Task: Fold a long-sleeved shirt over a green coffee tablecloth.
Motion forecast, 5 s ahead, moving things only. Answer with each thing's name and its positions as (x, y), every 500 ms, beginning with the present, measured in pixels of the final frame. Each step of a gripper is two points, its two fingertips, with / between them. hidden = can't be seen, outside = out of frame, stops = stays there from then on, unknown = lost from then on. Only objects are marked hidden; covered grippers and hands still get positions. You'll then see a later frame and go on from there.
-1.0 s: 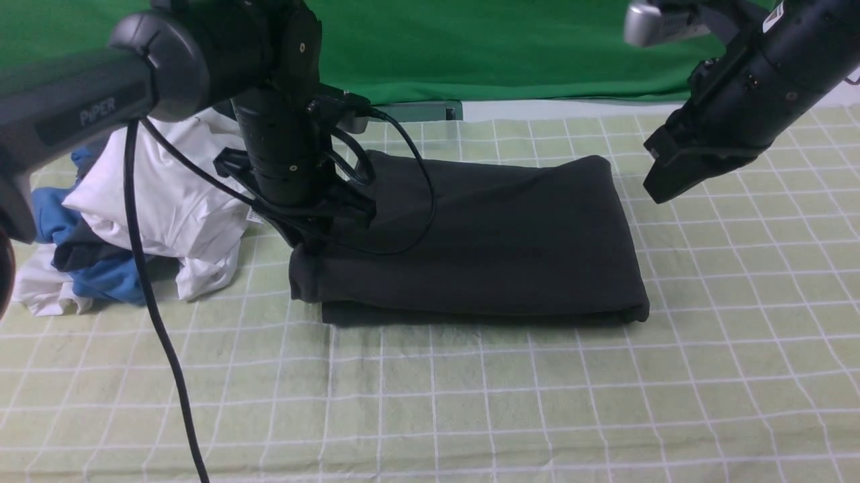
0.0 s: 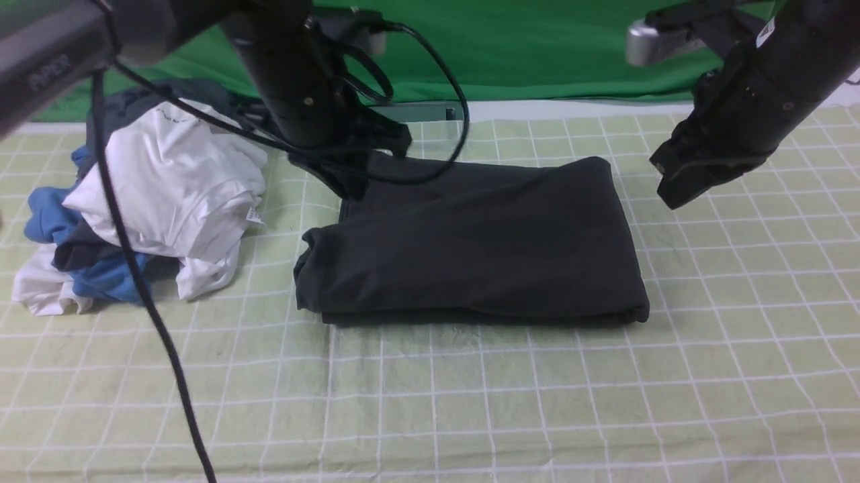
black long-sleeved shirt: (478, 244) (478, 244) (478, 244) (479, 245) (494, 253) (537, 271) stops
robot's left gripper: (352, 190)/(357, 191) (346, 264)/(346, 264) (309, 164)/(310, 164) (185, 135)/(187, 136) (117, 223)/(119, 224) (131, 232)/(133, 232) (105, 286)/(107, 286) (136, 320)/(137, 320) (134, 297)/(136, 297) (134, 296)/(136, 296) outside
robot's right gripper: (661, 194)/(665, 193) (668, 232)/(673, 230) (635, 247)/(681, 234) (593, 303)/(639, 296) (639, 323)/(648, 321) (677, 308)/(726, 291) outside outside outside outside outside

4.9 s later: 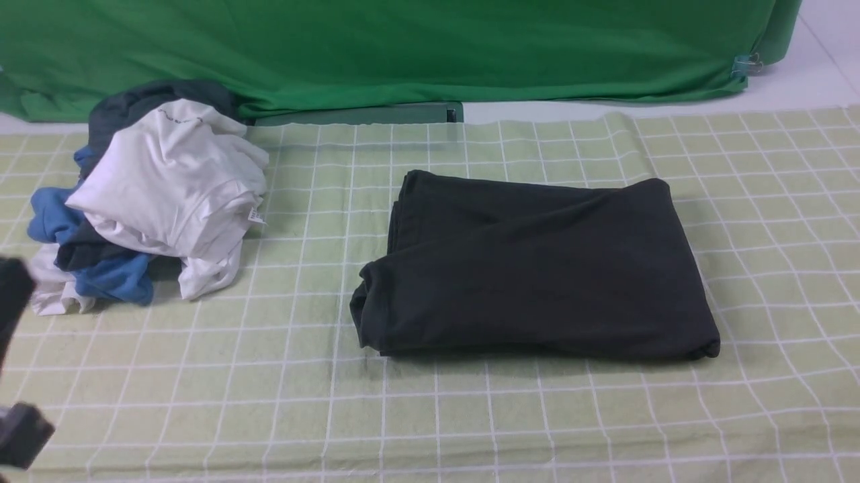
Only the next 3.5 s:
robot's left gripper: (12, 272)/(14, 273) (31, 399)/(32, 399) (36, 406)/(38, 406) stops

